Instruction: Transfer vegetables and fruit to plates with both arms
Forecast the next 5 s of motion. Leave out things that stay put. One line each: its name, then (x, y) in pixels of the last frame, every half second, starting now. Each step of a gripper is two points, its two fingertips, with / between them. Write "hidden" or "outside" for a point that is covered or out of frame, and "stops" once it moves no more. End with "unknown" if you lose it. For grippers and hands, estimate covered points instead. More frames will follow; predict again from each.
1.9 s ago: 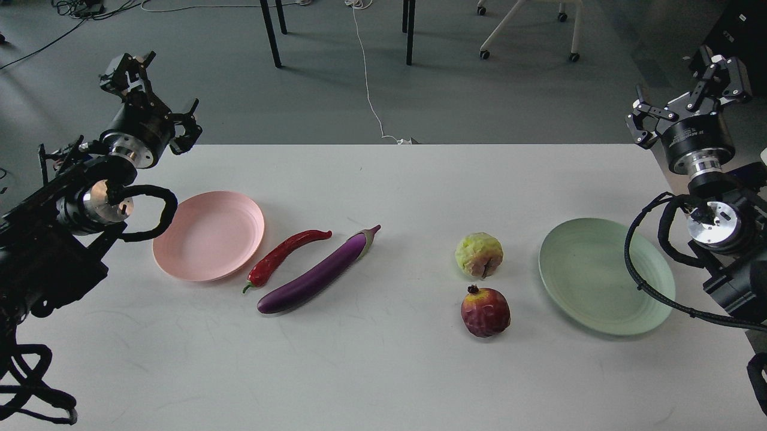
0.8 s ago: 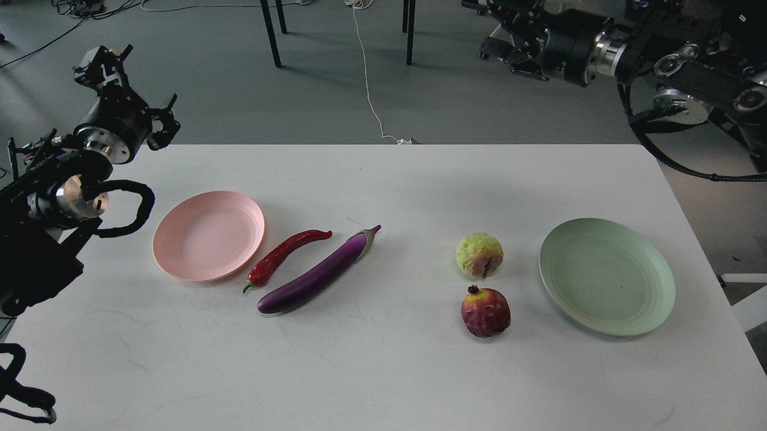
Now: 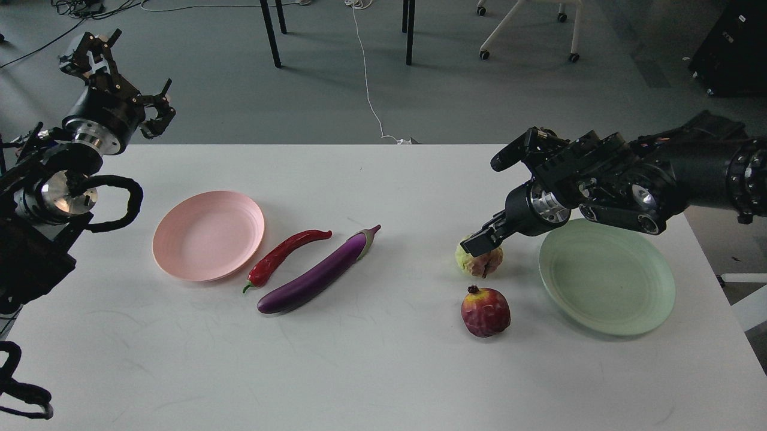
yellow-green fruit: (479, 255) (478, 257) (538, 208) (591, 242) (603, 254) stops
red pomegranate: (485, 311) (485, 311) (485, 311) (485, 311) (485, 311) (485, 311) (485, 311) (518, 270) (568, 269) (590, 290) (582, 290)
robot's left gripper: (119, 34)/(168, 78) (113, 39)/(162, 83) (101, 36)/(151, 80) (103, 36)/(153, 80) (100, 36)/(150, 81) (80, 34)/(132, 79) (73, 37)/(125, 82) (69, 40)/(121, 85) (64, 44)/(116, 89) (62, 45)/(115, 90) (67, 26)/(114, 76)
robot's right gripper: (466, 247)/(496, 223) (458, 257)/(480, 242) (507, 194)/(530, 183) (586, 241)/(611, 230) (592, 255)/(629, 237) (465, 251)/(495, 228) (467, 313)/(490, 289) (478, 283)/(493, 268) (578, 292)/(598, 272) (563, 266)/(595, 239) (536, 91)/(569, 102)

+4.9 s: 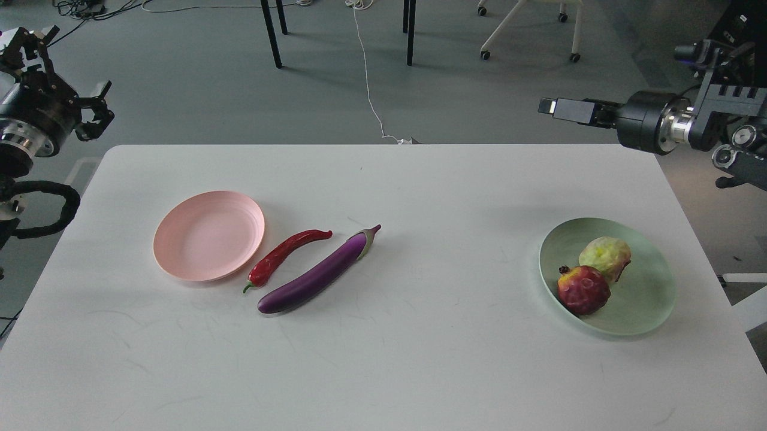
purple eggplant: (319, 274) (319, 274) (319, 274) (319, 274) (321, 276) (306, 249) (265, 241) (218, 240) (201, 239) stops
robot's left gripper: (57, 32)/(107, 81) (207, 42)/(209, 88) (312, 181)/(284, 169) (338, 276)/(321, 249) (325, 284)/(314, 267) (330, 256)/(323, 248) (231, 219)/(220, 213) (225, 230)/(191, 217) (327, 211)/(305, 195) (312, 254)/(295, 238) (302, 255)/(285, 239)
robot's right gripper: (542, 108)/(578, 113) (580, 39)/(577, 82) (699, 44)/(652, 88) (728, 50)/(673, 92) (732, 83)/(670, 117) (743, 81)/(679, 115) (753, 77)/(688, 111) (751, 77)/(686, 112) (756, 77)/(691, 112) stops

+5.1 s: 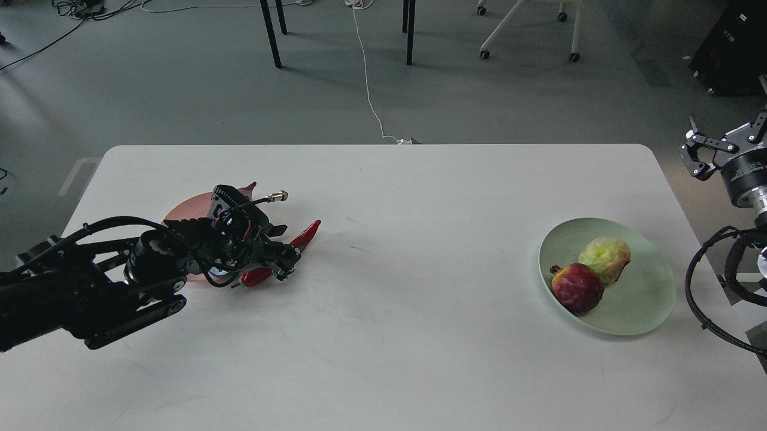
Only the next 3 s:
red chili pepper: (280, 257) (280, 256) (259, 231) (244, 235) (237, 239) stops
robot's left gripper: (300, 253)/(283, 237) (296, 262)/(286, 253) (301, 237)/(297, 234) (248, 231)/(222, 217) (260, 191)/(219, 176) (216, 29)/(219, 81) (128, 34)/(179, 77)
robot's right gripper: (761, 78)/(695, 113) (761, 77)/(695, 112) (766, 76)/(700, 111) (763, 77)/(697, 112) outside/(701, 108) outside/(710, 77) (739, 28)/(670, 63)

